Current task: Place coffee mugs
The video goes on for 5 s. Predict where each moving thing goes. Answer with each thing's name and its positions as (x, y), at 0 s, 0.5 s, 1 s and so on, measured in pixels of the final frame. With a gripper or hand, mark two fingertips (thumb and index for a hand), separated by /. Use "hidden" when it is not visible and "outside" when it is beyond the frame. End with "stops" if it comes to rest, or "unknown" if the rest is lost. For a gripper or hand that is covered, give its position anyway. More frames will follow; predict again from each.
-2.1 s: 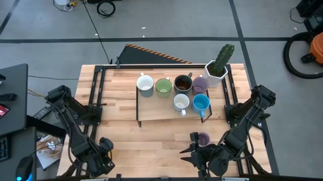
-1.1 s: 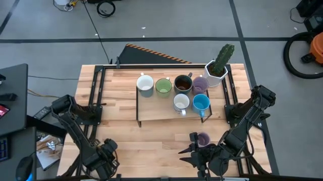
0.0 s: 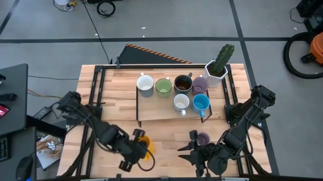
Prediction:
yellow mug: (145, 148) (154, 117) (158, 108) (161, 107) (162, 105) stops
robot's left gripper: (141, 154)/(140, 155) (151, 124)/(150, 125) (155, 112)/(154, 113) (158, 111)/(157, 112) (159, 109)/(158, 111) (163, 105)/(159, 111) (162, 106)/(159, 112) (148, 122)/(145, 129) (144, 135)/(141, 142) (139, 143)/(136, 151) (138, 144)/(135, 152)
robot's right gripper: (179, 156)/(178, 151) (174, 149)/(174, 144) (174, 148)/(174, 143) (174, 147)/(174, 142) (173, 147)/(173, 141) (173, 147)/(173, 142) (173, 147)/(174, 142) (189, 145)/(189, 140) (201, 144)/(203, 140) stops

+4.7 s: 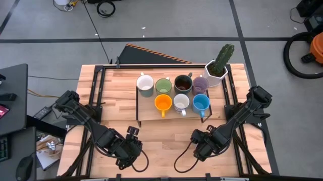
robot's left gripper: (138, 144)/(136, 151) (138, 144)/(136, 151) (139, 129)/(136, 135) (131, 129)/(129, 135) (126, 129)/(124, 137) (126, 130)/(124, 137) (125, 130)/(123, 137) (125, 130)/(123, 138) (126, 132)/(123, 139) (131, 145)/(128, 151) (149, 146)/(145, 151)
robot's right gripper: (200, 147)/(202, 142) (198, 146)/(200, 143) (188, 151)/(188, 150) (168, 156)/(168, 155) (159, 147)/(159, 146) (157, 148)/(157, 147) (160, 148)/(160, 146) (158, 145)/(159, 143) (154, 142)/(158, 137) (163, 144)/(166, 137) (173, 142)/(175, 137)

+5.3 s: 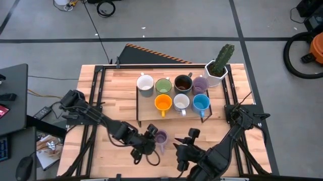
tall lavender mug: (160, 139) (160, 139) (160, 139) (160, 139) (160, 139) (160, 139) (159, 136) (159, 138) (151, 134) (149, 126) (148, 118)
robot's left gripper: (155, 142)/(152, 147) (159, 144)/(156, 149) (161, 141)/(157, 145) (160, 141)/(156, 145) (160, 141)/(157, 146) (161, 140)/(158, 144) (160, 139)/(157, 143) (154, 143)/(153, 143) (142, 140)/(141, 141) (141, 130)/(140, 131) (143, 122)/(142, 123)
robot's right gripper: (174, 143)/(176, 138) (175, 144)/(176, 140) (164, 157)/(164, 153) (171, 150)/(169, 148) (173, 147)/(172, 145) (186, 125)/(186, 124) (189, 125)/(188, 124) (190, 128)/(190, 127) (191, 130)/(190, 129) stops

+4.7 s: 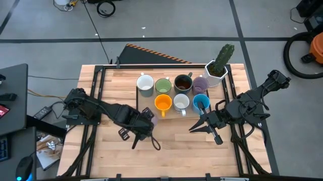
tall lavender mug: (149, 121) (148, 116) (147, 112) (147, 107) (147, 105) stops
robot's left gripper: (142, 125)/(141, 126) (143, 120)/(142, 121) (142, 116)/(141, 117) (142, 111)/(141, 112) (143, 108)/(141, 110) (145, 105)/(140, 110) (149, 112)/(145, 117) (155, 117)/(150, 121) (153, 116)/(148, 121) (151, 119)/(147, 125) (140, 123)/(137, 128)
robot's right gripper: (190, 132)/(189, 131) (190, 132)/(189, 131) (190, 132)/(189, 131) (190, 132)/(189, 131) (190, 132)/(189, 131) (190, 132)/(189, 131) (190, 132)/(189, 131) (190, 132)/(189, 131) (190, 132)/(189, 131) (193, 130)/(192, 129) (205, 111)/(205, 111)

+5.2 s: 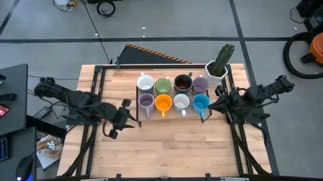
human hand: outside outside outside outside outside outside outside outside (13, 180)/(17, 178) (13, 178)/(19, 171) (13, 176)/(21, 161)
robot's left gripper: (138, 122)/(135, 127) (132, 118)/(130, 124) (130, 113)/(129, 118) (126, 110)/(126, 115) stops
robot's right gripper: (207, 107)/(207, 107) (212, 102)/(211, 102) (208, 103)/(208, 103) (206, 107)/(206, 107) (205, 110)/(205, 110) (208, 118)/(208, 118) stops

